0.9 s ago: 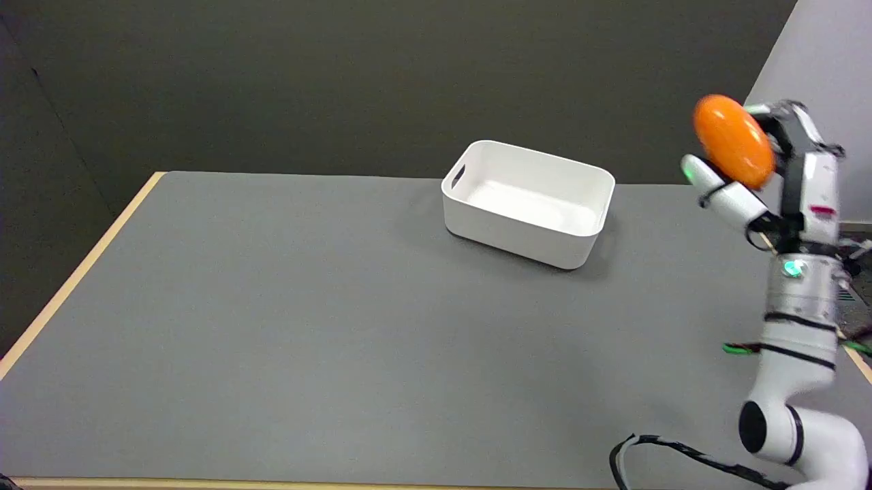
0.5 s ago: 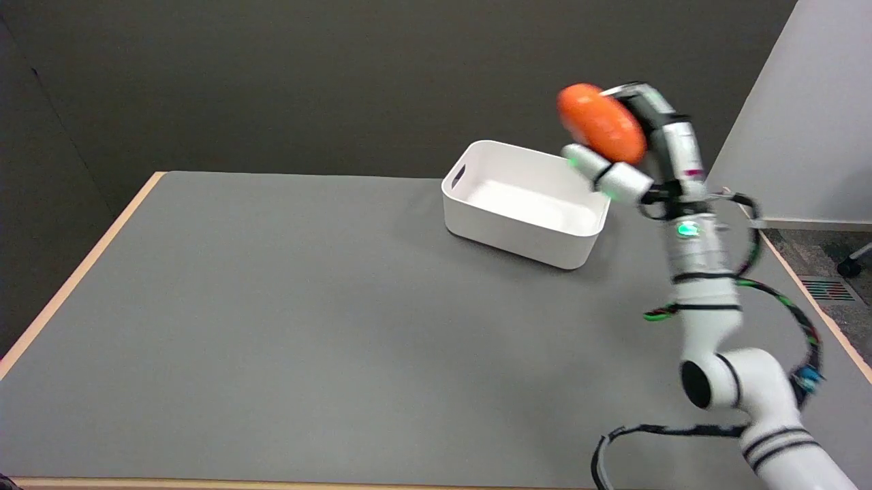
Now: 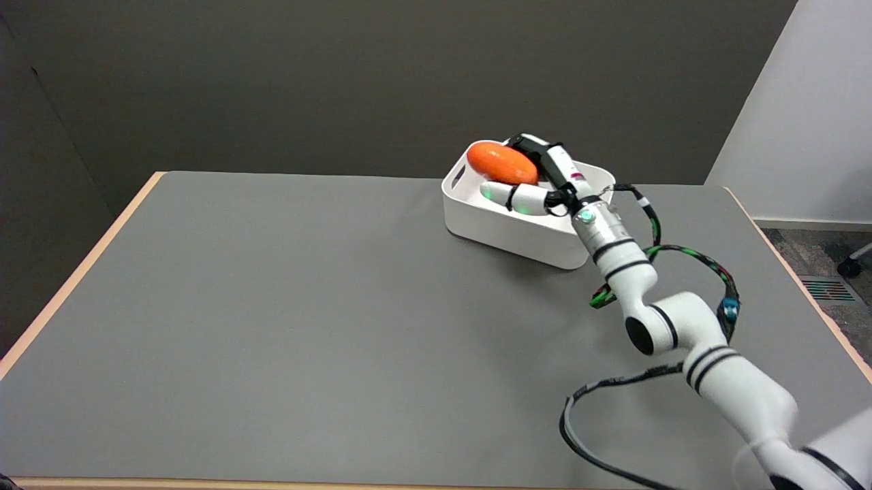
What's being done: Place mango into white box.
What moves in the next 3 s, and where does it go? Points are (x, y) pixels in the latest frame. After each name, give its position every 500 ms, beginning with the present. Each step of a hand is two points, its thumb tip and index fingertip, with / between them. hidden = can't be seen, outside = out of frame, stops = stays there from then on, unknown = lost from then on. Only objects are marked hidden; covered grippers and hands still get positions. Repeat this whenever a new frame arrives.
orange mango: (503, 165) (505, 161) (527, 174) (556, 198) (584, 220) stops
white and black robot hand: (484, 188)/(505, 143) (489, 181)/(514, 139) (507, 181)/(531, 141) (525, 184)/(551, 143) (530, 186)/(557, 137) (525, 141)/(547, 87) (646, 100)/(667, 55)

